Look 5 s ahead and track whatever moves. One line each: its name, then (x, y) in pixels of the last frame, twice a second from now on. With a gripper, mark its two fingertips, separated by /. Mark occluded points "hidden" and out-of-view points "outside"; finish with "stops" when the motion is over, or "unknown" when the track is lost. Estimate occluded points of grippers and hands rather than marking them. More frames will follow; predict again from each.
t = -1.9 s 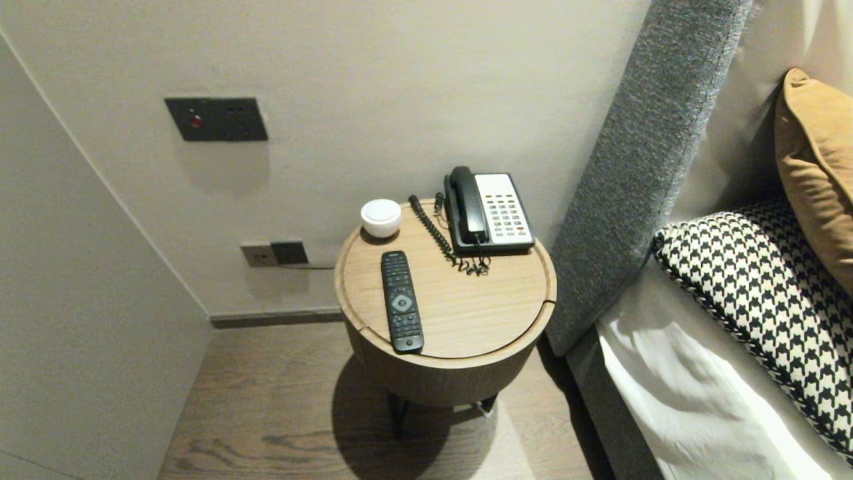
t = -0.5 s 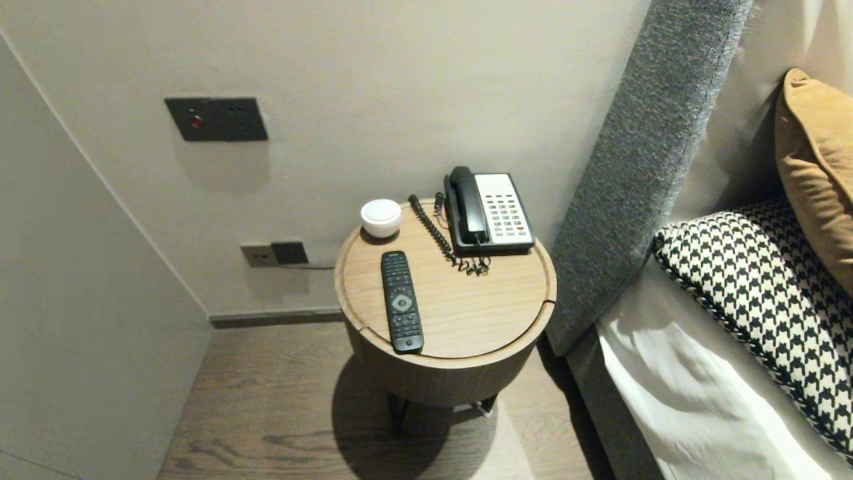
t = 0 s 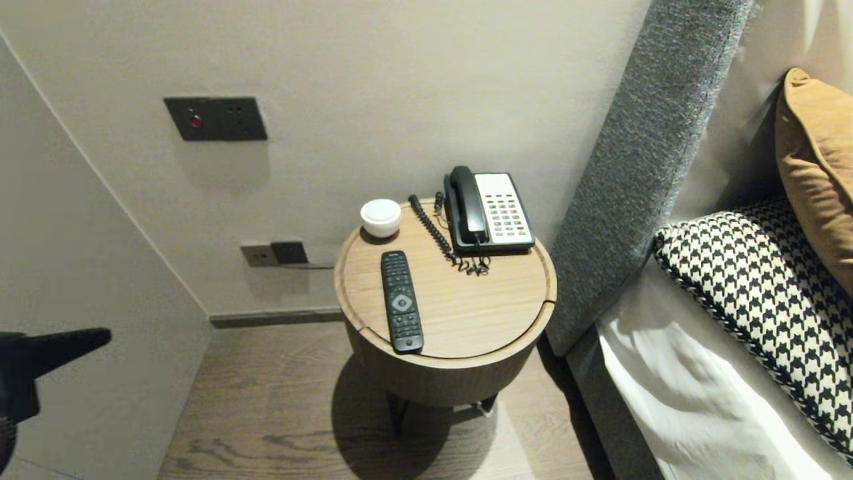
curved wooden drawer: (449, 336) (449, 336) (449, 336) (449, 336) (449, 336) (449, 336) (451, 343) (453, 351) (454, 355) (455, 358) (457, 366)
robot's left gripper: (106, 335)/(107, 335) (260, 343)/(261, 343) (322, 331)/(323, 331) (352, 316)/(354, 315) (367, 319)/(368, 319) (371, 325)/(372, 325) (367, 339)/(369, 339) (358, 354)/(359, 353) (360, 347)/(362, 347) (370, 336)/(372, 336) (370, 348)/(371, 348)

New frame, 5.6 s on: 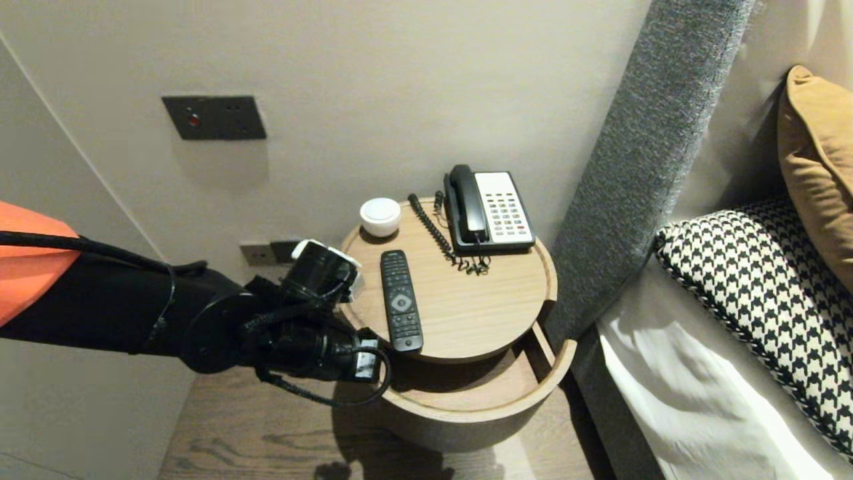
curved wooden drawer: (460, 375) (465, 392) (468, 403) (469, 407) (472, 418) (475, 426) stops
robot's left gripper: (374, 369)/(375, 369) (367, 398)/(368, 398) (369, 398)/(370, 398) (379, 392)/(380, 392) (385, 423)/(386, 423) (383, 455)/(384, 456) (378, 478)/(380, 479) (395, 427)/(396, 427) (372, 334)/(373, 334) (355, 280)/(357, 280) (364, 302)/(388, 296)

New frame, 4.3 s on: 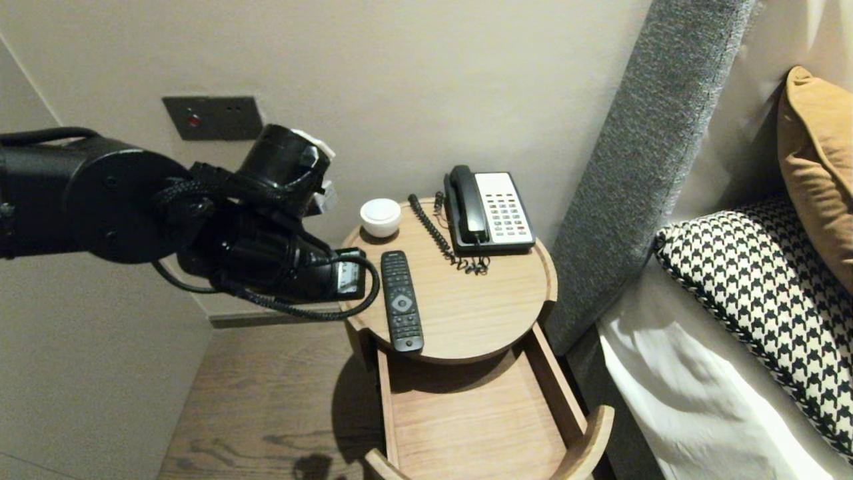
black remote control: (401, 301) (401, 301) (401, 301) (401, 301) (401, 301) (401, 301) (402, 301) (395, 289) (387, 330) (378, 385) (370, 439)
robot's left gripper: (355, 296)/(356, 296) (364, 293)/(373, 291) (365, 300)/(407, 289) (374, 294)/(425, 280) (370, 292)/(424, 277) (378, 294)/(418, 283) (384, 295)/(411, 288) (380, 281)/(408, 274) (379, 287)/(413, 279) (361, 348)/(402, 347) (373, 405)/(415, 416)

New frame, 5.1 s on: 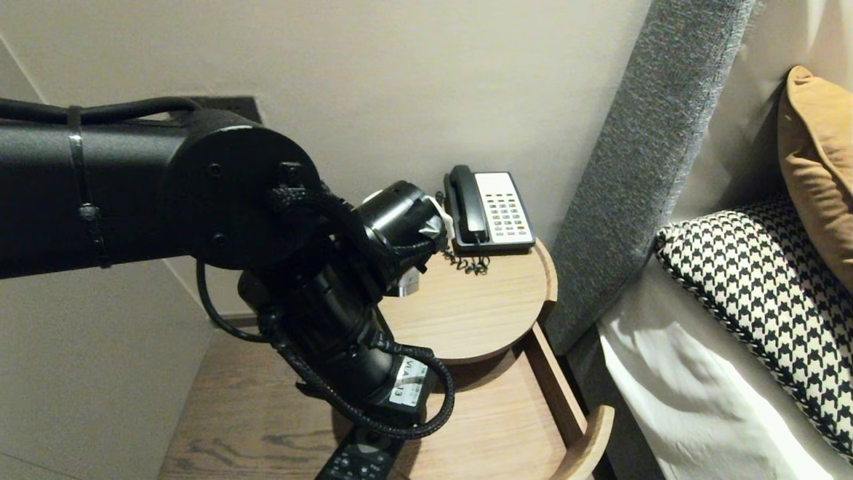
black remote control: (369, 447) (395, 455) (420, 463) (439, 459) (450, 452) (455, 447) (461, 440) (466, 429) (464, 421) stops
robot's left gripper: (374, 409)/(417, 420) (392, 433)/(434, 447) (410, 452)/(450, 471) (430, 445)/(468, 462) (440, 439)/(477, 455) (443, 429)/(479, 444) (451, 422)/(486, 435) (460, 406)/(493, 417) (455, 395)/(487, 402) (453, 383)/(484, 388) (453, 381)/(483, 385)

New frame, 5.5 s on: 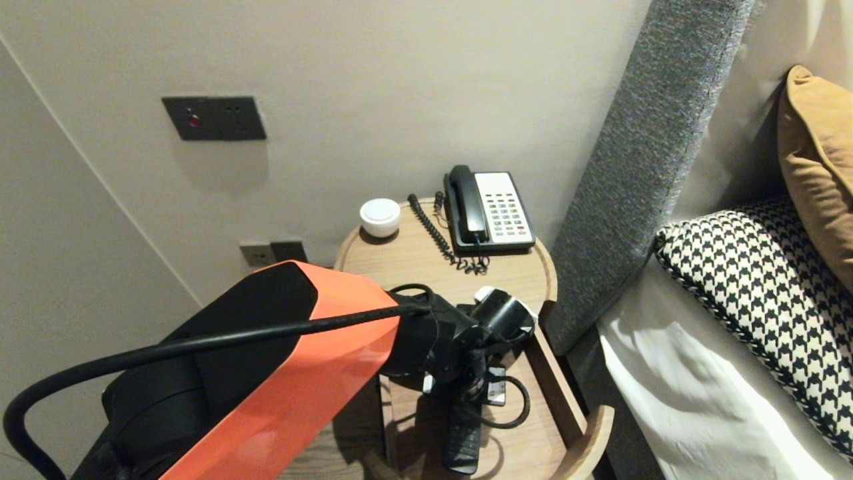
robot's left gripper: (453, 387)/(483, 391) (453, 391)/(482, 396) (453, 396)/(482, 401) (453, 400)/(482, 405) (452, 402)/(483, 406) (449, 397)/(499, 403) (447, 371)/(510, 377) (456, 355)/(488, 357) (422, 347)/(424, 347) (290, 321)/(292, 321) (228, 337)/(229, 336)

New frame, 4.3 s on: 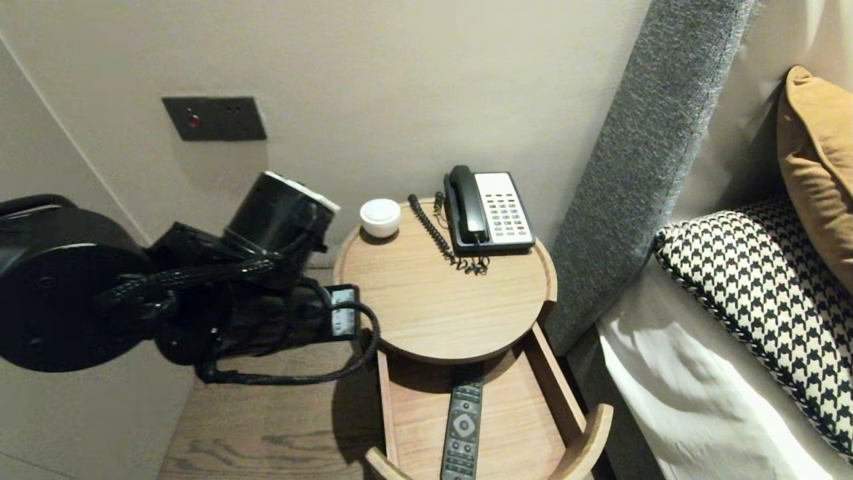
black remote control: (464, 425) (464, 425) (464, 425) (464, 425) (464, 425) (464, 425) (464, 425) (461, 415) (456, 397) (451, 376) hidden
curved wooden drawer: (477, 431) (477, 431) (477, 431) (477, 431) (477, 431) (477, 431) (477, 431) (474, 420) (469, 403) (462, 383) (456, 364)
robot's left gripper: (341, 319)/(342, 319) (220, 331)/(222, 331) (273, 397)/(275, 397) (321, 463)/(322, 463) outside outside outside (376, 471)/(378, 472) (375, 440)/(377, 440) (377, 418)/(378, 418) (380, 392)/(381, 392)

